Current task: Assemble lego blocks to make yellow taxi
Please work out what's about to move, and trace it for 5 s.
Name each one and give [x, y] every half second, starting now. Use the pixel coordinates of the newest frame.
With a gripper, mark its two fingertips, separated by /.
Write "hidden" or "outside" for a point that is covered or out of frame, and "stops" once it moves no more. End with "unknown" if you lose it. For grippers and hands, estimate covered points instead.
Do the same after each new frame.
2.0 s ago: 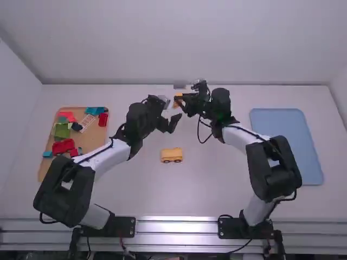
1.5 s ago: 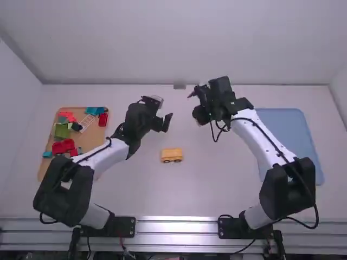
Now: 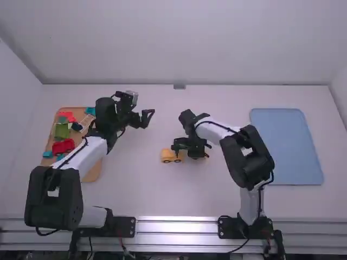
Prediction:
robot's left gripper: [136, 104]/[154, 110] [136, 104]/[153, 110] [137, 107]/[153, 117] [147, 121]/[155, 142] [159, 129]/[159, 153] [163, 130]/[163, 153] [163, 129]/[163, 153] [164, 130]/[164, 154] [165, 130]/[164, 154] [165, 131]/[164, 155] [170, 139]/[172, 160]
robot's right gripper: [195, 157]/[194, 151] [196, 164]/[196, 148] [189, 144]/[189, 123] [197, 136]/[201, 116] [199, 137]/[204, 117] [197, 152]/[196, 131] [199, 158]/[199, 138] [199, 162]/[198, 148] [198, 157]/[198, 150] [199, 158]/[198, 152] [198, 151]/[198, 146]

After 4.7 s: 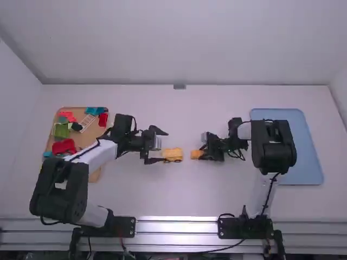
yellow lego brick: [198, 154] [192, 146] [183, 145] [180, 147] [178, 150] [177, 153] stops
robot's left gripper: [168, 135]/[167, 158] [169, 142]/[172, 163] [170, 146]/[172, 164] [172, 150]/[173, 164] [172, 151]/[172, 164] stops
robot's right gripper: [199, 157]/[199, 152] [195, 148]/[194, 142] [185, 148]/[184, 142] [182, 150]/[181, 144] [180, 152]/[179, 146] [174, 157]/[173, 151] [177, 156]/[177, 149] [177, 156]/[176, 150] [174, 158]/[174, 152] stops

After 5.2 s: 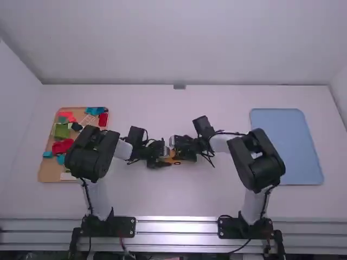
yellow wheeled car base: [171, 157] [171, 157] [171, 156] [172, 156] [172, 156] [171, 156] [170, 156] [176, 152] [218, 132] [267, 128] [274, 142]
yellow lego brick: [176, 154] [175, 153] [176, 153] [176, 153] [176, 153] [175, 153] [174, 153] [180, 149] [219, 130] [268, 128] [275, 142]
robot's left gripper: [172, 152]/[172, 164] [171, 152]/[171, 164] [172, 151]/[172, 163] [172, 151]/[172, 163] [172, 148]/[172, 167] [161, 144]/[164, 163] [123, 111]/[144, 124] [106, 113]/[131, 115] [124, 112]/[144, 116] [127, 114]/[147, 119] [128, 114]/[148, 120]
robot's right gripper: [173, 158]/[173, 152] [173, 158]/[172, 152] [175, 156]/[174, 150] [176, 159]/[175, 149] [182, 156]/[182, 135] [177, 164]/[178, 144] [165, 165]/[165, 146] [167, 161]/[168, 150] [210, 135]/[217, 125] [265, 127]/[278, 124] [267, 138]/[282, 140]

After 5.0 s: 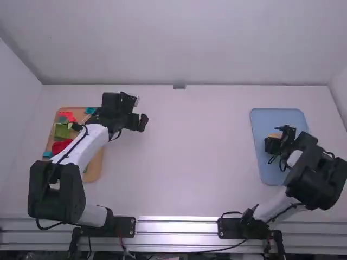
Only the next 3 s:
robot's left gripper: [128, 114]/[148, 120] [127, 115]/[146, 121] [116, 117]/[139, 124] [100, 118]/[122, 120] [100, 122]/[114, 123] [108, 141]/[112, 141] [113, 150]/[113, 150]
robot's right gripper: [267, 138]/[282, 140] [259, 132]/[281, 134] [220, 125]/[242, 113] [228, 119]/[249, 112] [248, 121]/[262, 121] [247, 143]/[252, 143] [247, 150]/[247, 150]

